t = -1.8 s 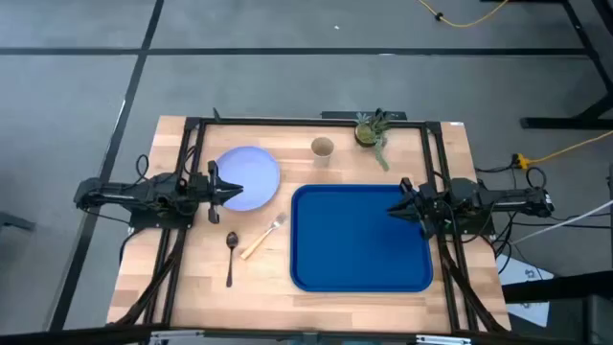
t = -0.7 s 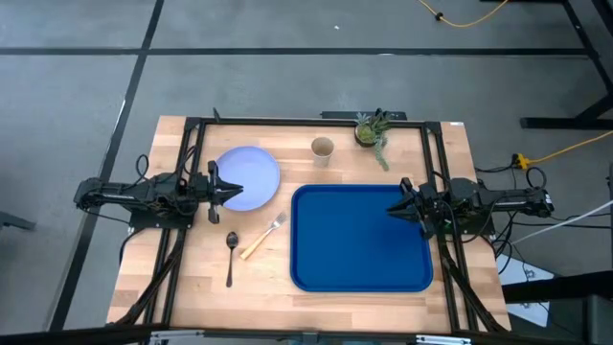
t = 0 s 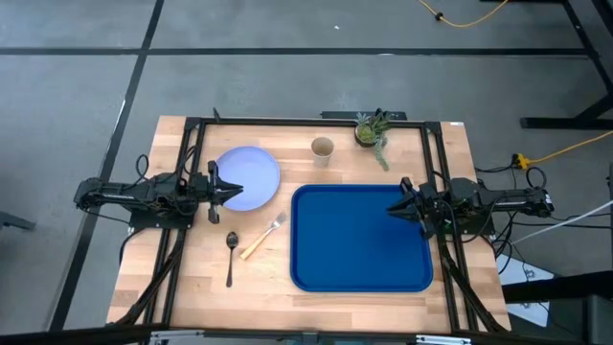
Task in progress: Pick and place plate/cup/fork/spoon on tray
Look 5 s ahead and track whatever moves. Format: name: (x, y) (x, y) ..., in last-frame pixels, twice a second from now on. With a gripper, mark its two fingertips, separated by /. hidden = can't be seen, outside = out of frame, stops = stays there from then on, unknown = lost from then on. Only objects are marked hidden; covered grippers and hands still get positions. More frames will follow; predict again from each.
left gripper: (243, 187)/(243, 190) (242, 186)/(242, 189) (236, 179)/(236, 182) (241, 177)/(241, 180) (261, 182)/(261, 186) (281, 188)/(281, 192) (283, 185)/(284, 192) (275, 182)/(278, 192) (256, 188)/(261, 198) (247, 196)/(255, 209) (241, 199)/(249, 211)

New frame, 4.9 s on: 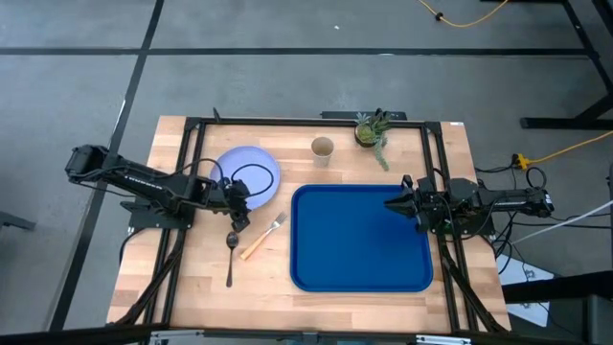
lavender plate: (246, 178) (246, 178) (246, 178) (245, 177) (242, 177) (236, 177) (247, 173) (286, 179) (329, 204) (352, 221) (363, 229)
left gripper: (241, 198)/(250, 211) (240, 199)/(247, 213) (238, 201)/(244, 216) (235, 203)/(238, 215) (233, 204)/(236, 211) (232, 203)/(234, 209) (240, 199)/(243, 205) (272, 205)/(274, 210) (312, 228)/(313, 233) (332, 243)/(333, 249) (343, 250)/(343, 255)

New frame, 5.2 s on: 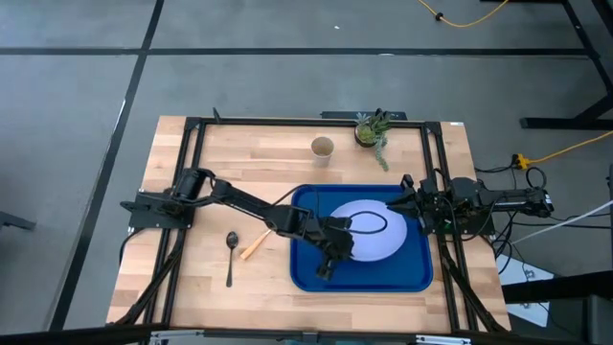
lavender plate: (367, 231) (361, 232) (355, 238) (357, 241) stops
left gripper: (348, 251)/(348, 257) (352, 257)/(352, 262) (348, 255)/(351, 262) (328, 237)/(329, 249) (323, 236)/(322, 248) (323, 239)/(322, 250) (324, 224)/(323, 235) (323, 184)/(325, 198) (323, 145)/(327, 161) (322, 146)/(323, 167) (322, 147)/(323, 168)

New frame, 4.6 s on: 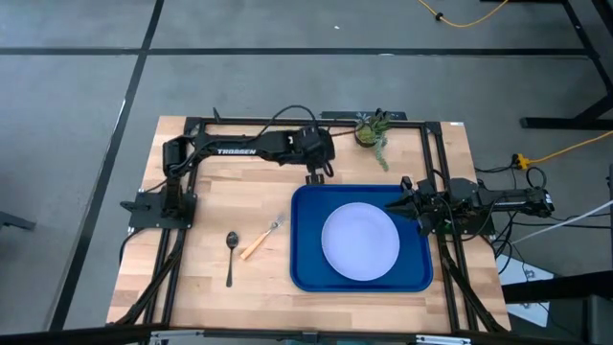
left gripper: (322, 147)/(323, 168) (321, 147)/(322, 168) (321, 148)/(322, 169) (321, 147)/(322, 168) (322, 142)/(326, 161) (323, 139)/(328, 157) (323, 143)/(328, 160) (323, 145)/(329, 164) (323, 146)/(329, 166) (323, 148)/(330, 170) (324, 161)/(330, 184)

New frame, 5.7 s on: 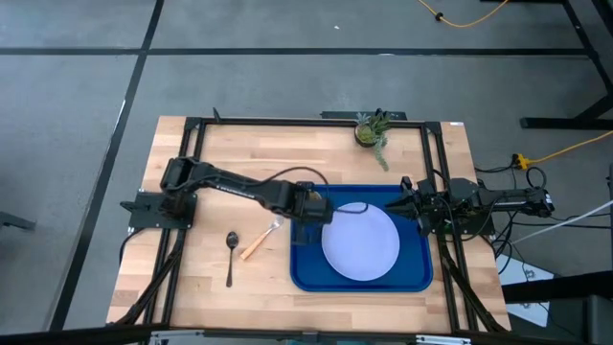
left gripper: (316, 201)/(318, 221) (322, 200)/(323, 223) (323, 203)/(325, 227) (321, 200)/(323, 223) (316, 196)/(317, 219) (315, 195)/(315, 219) (315, 193)/(314, 222) (316, 191)/(315, 223) (317, 194)/(312, 227) (290, 209)/(281, 236) (259, 220)/(266, 238)

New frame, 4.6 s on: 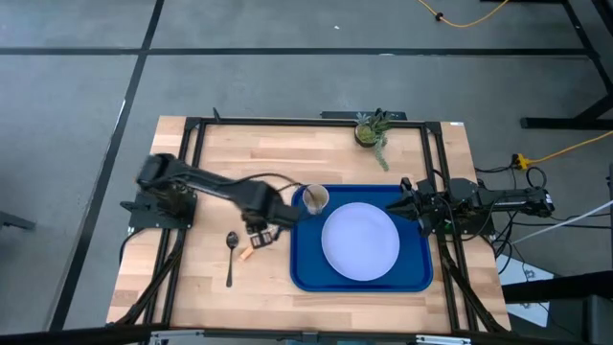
fork with wooden handle: (263, 237) (263, 237) (263, 237) (263, 237) (263, 237) (263, 237) (264, 237) (265, 238) (263, 235) (278, 239) (295, 245)
left gripper: (284, 213)/(274, 238) (253, 221)/(263, 238) (252, 226)/(263, 242) (252, 232)/(263, 247) (251, 237)/(263, 251) (252, 238)/(263, 250) (253, 240)/(262, 249) (255, 242)/(260, 248) (253, 240)/(257, 244) (270, 244)/(274, 248) (289, 252)/(295, 255)

